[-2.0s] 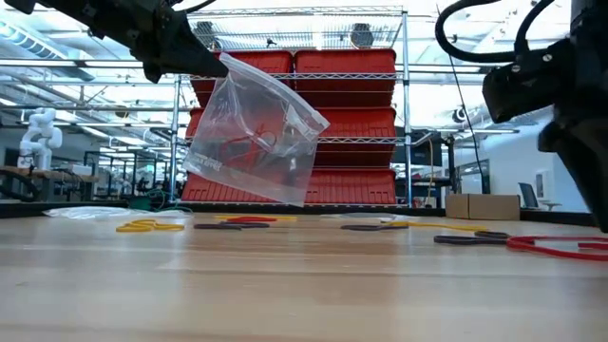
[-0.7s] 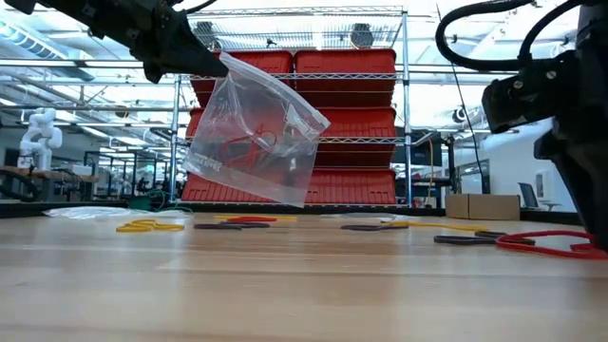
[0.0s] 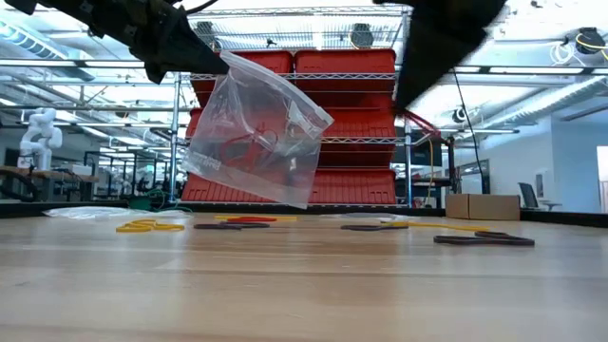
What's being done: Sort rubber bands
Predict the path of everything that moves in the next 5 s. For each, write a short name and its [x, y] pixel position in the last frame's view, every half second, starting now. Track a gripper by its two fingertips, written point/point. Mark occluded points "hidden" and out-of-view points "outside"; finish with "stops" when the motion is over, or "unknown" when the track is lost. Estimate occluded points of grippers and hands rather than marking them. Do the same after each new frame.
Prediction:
clear zip bag: [257, 133] [257, 134] [261, 139] [255, 141] [263, 137] [255, 133] [265, 129] [262, 139] [228, 131] [210, 124] [206, 122]
red rubber band: [410, 123] [321, 93] [292, 86] [245, 84] [262, 90] [259, 88] [262, 115] [253, 140] [227, 134] [214, 127] [213, 126]
red rubber band: [247, 149] [247, 149] [250, 155] [247, 159] [252, 156] [242, 152] [249, 150] [244, 159] [216, 154] [201, 150] [196, 151]
robot's left gripper: [227, 70]/[227, 70] [227, 69]/[227, 69] [228, 71]/[228, 71] [235, 78]/[235, 78] [234, 73]/[234, 73] [236, 63]/[236, 63] [235, 63]/[235, 63] [237, 78]/[237, 78] [200, 77]/[200, 77] [183, 71]/[183, 71] [183, 71]/[183, 71]
robot's right gripper: [392, 115]/[392, 115] [313, 75]/[313, 75] [286, 59]/[286, 59] [259, 77]/[259, 77] [277, 101]/[277, 101] [262, 96]/[265, 101] [280, 55]/[288, 72] [290, 73]/[298, 84] [290, 127]/[293, 136] [255, 196]/[268, 198] [260, 218]/[275, 218]

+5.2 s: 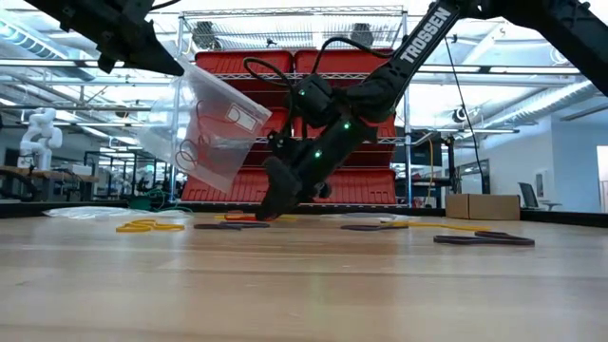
clear zip bag: [204, 122] [205, 123] [207, 125] [213, 130] [233, 123] [228, 124] [223, 125] [219, 126] [228, 124] [226, 139] [241, 152]
red rubber band: [213, 125] [213, 125] [215, 128] [218, 133] [233, 128] [228, 131] [223, 133] [218, 136] [226, 134] [226, 152] [241, 169]
red rubber band: [249, 217] [251, 217] [254, 181] [256, 96] [247, 85] [244, 93] [241, 101] [237, 109] [243, 112] [245, 133] [258, 160]
red rubber band: [195, 151] [195, 152] [196, 153] [202, 156] [219, 150] [214, 152] [210, 153] [206, 155] [216, 154] [217, 169] [234, 181]
robot's left gripper: [183, 71]/[183, 71] [183, 71]/[183, 71] [184, 71]/[184, 71] [193, 76]/[193, 76] [210, 66]/[210, 66] [209, 68]/[209, 68] [210, 69]/[210, 69] [211, 67]/[211, 67] [214, 67]/[214, 67] [217, 81]/[217, 81] [222, 99]/[222, 99]
robot's right gripper: [262, 232]/[274, 231] [265, 245]/[266, 245] [285, 204]/[285, 204] [270, 74]/[270, 74] [258, 68]/[258, 68] [251, 59]/[251, 59] [250, 81]/[250, 81] [251, 99]/[253, 101] [252, 85]/[259, 94] [304, 50]/[306, 59] [341, 99]/[341, 103]

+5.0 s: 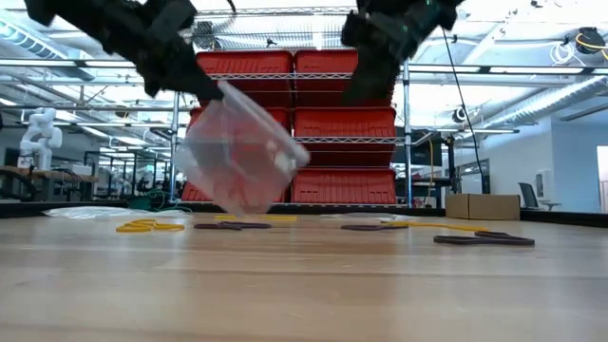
clear zip bag: [241, 152] [243, 178] [246, 193] [258, 219] [258, 219] [257, 219] [246, 218] [228, 215] [220, 214] stops
red rubber band: [241, 169] [262, 193] [267, 204] [264, 220] [264, 220] [264, 220] [253, 219] [234, 217] [226, 216] stops
red rubber band: [258, 160] [270, 190] [275, 204] [272, 220] [272, 220] [272, 220] [260, 219] [241, 217] [234, 217] stops
red rubber band: [234, 181] [254, 200] [259, 208] [255, 220] [255, 220] [255, 220] [244, 219] [225, 217] [218, 216] stops
robot's left gripper: [222, 99]/[222, 99] [224, 143]/[224, 140] [230, 125]/[229, 112] [233, 109]/[233, 93] [236, 114]/[237, 99] [237, 115]/[237, 100] [239, 116]/[240, 102] [247, 104]/[244, 88] [229, 136]/[233, 125] [214, 150]/[219, 145] [214, 151]/[217, 147]
robot's right gripper: [341, 99]/[341, 103] [332, 123]/[334, 129] [330, 136]/[334, 158] [336, 211]/[331, 201] [324, 212]/[323, 209] [327, 219]/[321, 208] [304, 202]/[304, 201] [273, 136]/[273, 136] [294, 165]/[294, 165] [294, 180]/[302, 190] [271, 195]/[286, 214]

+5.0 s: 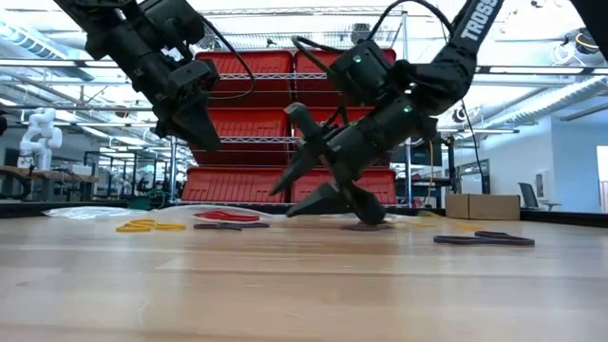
clear zip bag: [220, 214] [208, 215] [195, 215] [206, 204] [232, 184] [252, 168] [246, 168] [252, 167] [249, 168] [248, 163] [249, 160]
red rubber band: [226, 216] [213, 216] [201, 216] [209, 207] [231, 191] [247, 178] [239, 178] [247, 182] [242, 186] [242, 183] [243, 181]
red rubber band: [234, 217] [221, 217] [208, 217] [215, 204] [237, 184] [254, 167] [250, 167] [263, 166] [273, 175] [287, 178] [297, 184]
red rubber band: [218, 216] [206, 216] [194, 216] [202, 209] [224, 197] [241, 187] [233, 186] [234, 192] [223, 194] [222, 190] [224, 187]
yellow rubber band: [150, 226] [150, 226] [150, 226] [154, 226] [160, 225] [165, 225] stops
purple rubber band: [232, 225] [232, 225] [232, 225] [232, 225] [232, 225] [233, 225] [234, 226] [246, 227] stops
yellow rubber band: [433, 222] [425, 223] [417, 225] stops
robot's left gripper: [214, 151]/[217, 147] [212, 152]/[216, 147] [213, 151]/[216, 147] [214, 151]/[217, 147] [244, 116]/[244, 109] [265, 75]/[262, 67] [273, 104]/[267, 96] [270, 124]/[262, 117] [269, 119]/[268, 118] [269, 120]/[269, 120] [270, 114]/[270, 114]
robot's right gripper: [271, 195]/[286, 214] [278, 207]/[295, 224] [254, 212]/[268, 227] [253, 215]/[254, 216] [273, 126]/[273, 126] [284, 112]/[284, 112] [284, 106]/[284, 106] [282, 96]/[282, 96] [284, 99]/[284, 99] [327, 81]/[328, 87] [321, 112]/[323, 119]

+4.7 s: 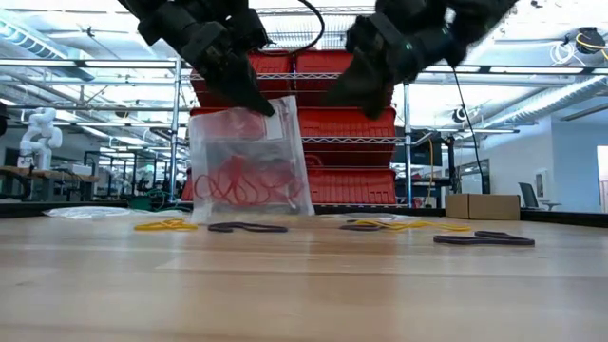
clear zip bag: [249, 160] [249, 160] [253, 158] [253, 150] [257, 122] [261, 93] [270, 71] [275, 56] [278, 47] [279, 38] [277, 34]
red rubber band: [243, 181] [243, 181] [246, 180] [246, 172] [255, 143] [263, 115] [279, 94] [286, 78] [288, 67] [287, 56] [285, 49]
red rubber band: [295, 178] [298, 188] [344, 215] [351, 219] [340, 132] [328, 46] [323, 12] hidden hidden hidden hidden
red rubber band: [223, 187] [224, 187] [228, 185] [230, 178] [239, 151] [249, 124] [267, 106] [274, 93] [275, 82] [275, 73] [273, 69]
robot's left gripper: [270, 113]/[270, 113] [270, 114]/[270, 114] [273, 111]/[273, 111] [271, 99]/[271, 99] [254, 67]/[254, 67] [257, 39]/[257, 39] [257, 19]/[257, 19] [257, 3]/[257, 3] outside outside outside
robot's right gripper: [321, 95]/[322, 101] [330, 129]/[332, 137] [320, 195]/[323, 201] [321, 203]/[323, 206] [314, 151]/[314, 151] [322, 38]/[322, 38] outside outside outside outside outside

